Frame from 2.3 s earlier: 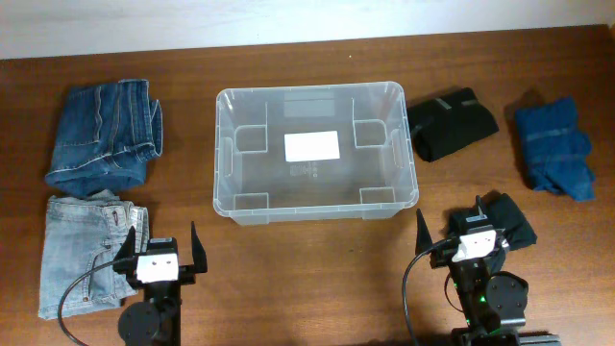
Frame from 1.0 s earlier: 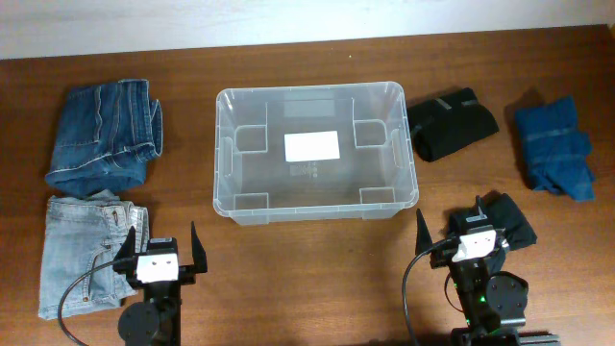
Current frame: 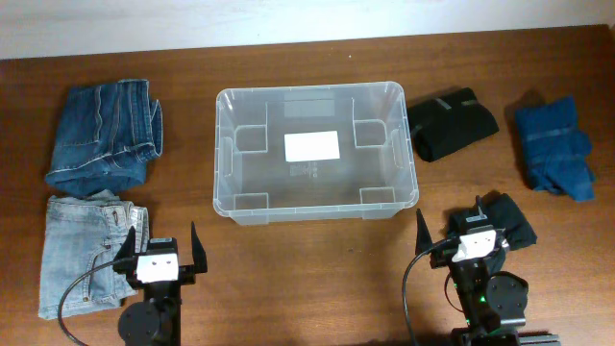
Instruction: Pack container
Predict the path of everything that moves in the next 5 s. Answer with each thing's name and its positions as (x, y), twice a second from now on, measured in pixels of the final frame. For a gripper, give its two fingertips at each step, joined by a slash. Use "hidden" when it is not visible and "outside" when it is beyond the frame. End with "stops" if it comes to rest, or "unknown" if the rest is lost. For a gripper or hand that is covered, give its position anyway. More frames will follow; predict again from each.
robot's right gripper: (421, 210)/(470, 200) (421, 210)/(470, 200) (421, 210)/(470, 200) (421, 210)/(470, 200) (420, 210)/(469, 199) (419, 206)/(470, 189) (482, 135)/(548, 133) (473, 115)/(520, 133) (487, 117)/(513, 151) (465, 98)/(489, 132) (448, 108)/(471, 141)

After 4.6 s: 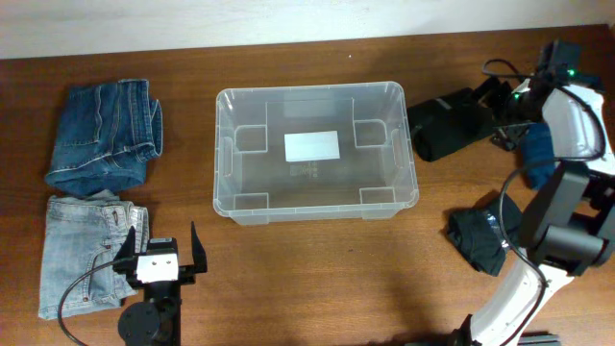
black taped garment roll: (452, 124) (450, 124) (449, 122) (449, 119) (440, 78) (291, 135) (273, 152) (270, 158) (270, 163) stops
robot's right gripper: (461, 102)/(485, 136) (443, 110)/(467, 142) (436, 111)/(454, 138) (444, 118)/(452, 128) (452, 69)/(464, 77) (294, 142)/(308, 140) (271, 158)/(285, 157) (265, 158)/(281, 157) (255, 160)/(287, 158) (310, 145)/(330, 142) (317, 159)/(320, 158)

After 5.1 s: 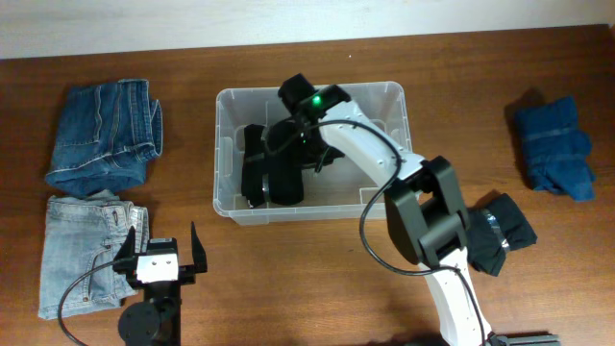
blue taped garment bundle: (553, 148) (553, 148) (553, 148) hidden (553, 148) (553, 148) (553, 148) (553, 148) (553, 147) (551, 134) (544, 105)
robot's right gripper: (313, 164)/(316, 163) (302, 168)/(303, 168) (293, 170)/(300, 169) (339, 114)/(390, 108) (560, 88)/outside (530, 118)/(581, 128) (521, 144)/(568, 145) (524, 154)/(571, 154) (518, 151)/(565, 149) (532, 151)/(558, 150) (543, 149)/(549, 150)

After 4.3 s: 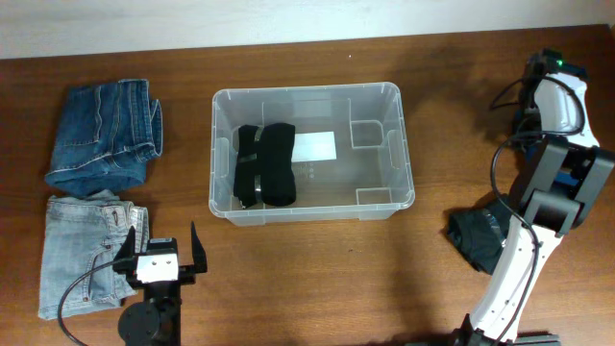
blue taped garment bundle: (553, 145) (547, 117) (540, 88) (507, 70) (386, 109) (338, 140) (330, 153) (318, 158) stops
robot's right gripper: (529, 151)/(559, 150) (541, 150)/(551, 150) (541, 120)/(547, 122) (496, 57)/(503, 59) (373, 109)/(381, 110) (330, 132)/(337, 134) (321, 148)/(328, 149) (304, 155)/(332, 160) (303, 153)/(336, 157) (408, 90)/(468, 105) (532, 165)/(583, 208)

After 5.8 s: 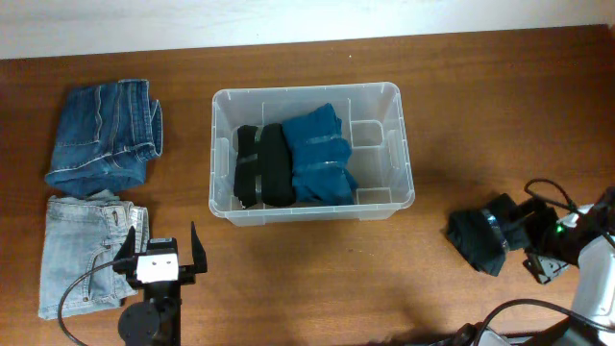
dark gray taped garment bundle: (491, 233) (490, 233) (486, 230) (476, 223) (478, 213) (488, 159) (411, 105) (349, 131) (360, 142) (362, 147) (362, 148)
robot's right gripper: (502, 214)/(521, 257) (494, 219)/(512, 258) (493, 200)/(508, 235) (490, 214)/(496, 230) (500, 206)/(501, 212) (519, 152)/(519, 153) (408, 115)/(408, 115) (351, 129)/(352, 129) (361, 129)/(375, 133) (368, 122)/(387, 125) (365, 139)/(365, 139)

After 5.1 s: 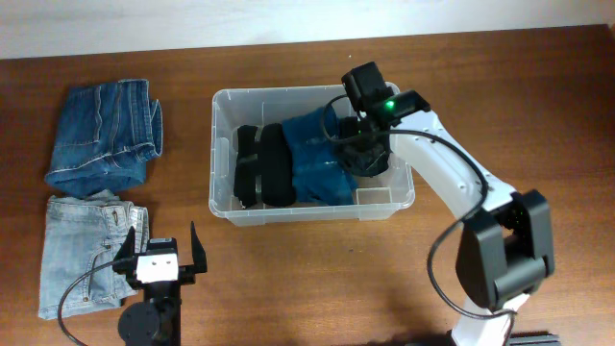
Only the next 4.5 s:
robot's right gripper: (365, 142)/(366, 142) (369, 168)/(369, 168) (360, 139)/(362, 139) (348, 130)/(351, 131) (355, 161)/(357, 161) (341, 126)/(381, 126) (441, 122)/(504, 134) (489, 201)/(555, 220) (521, 168)/(574, 200) (526, 175)/(572, 209)

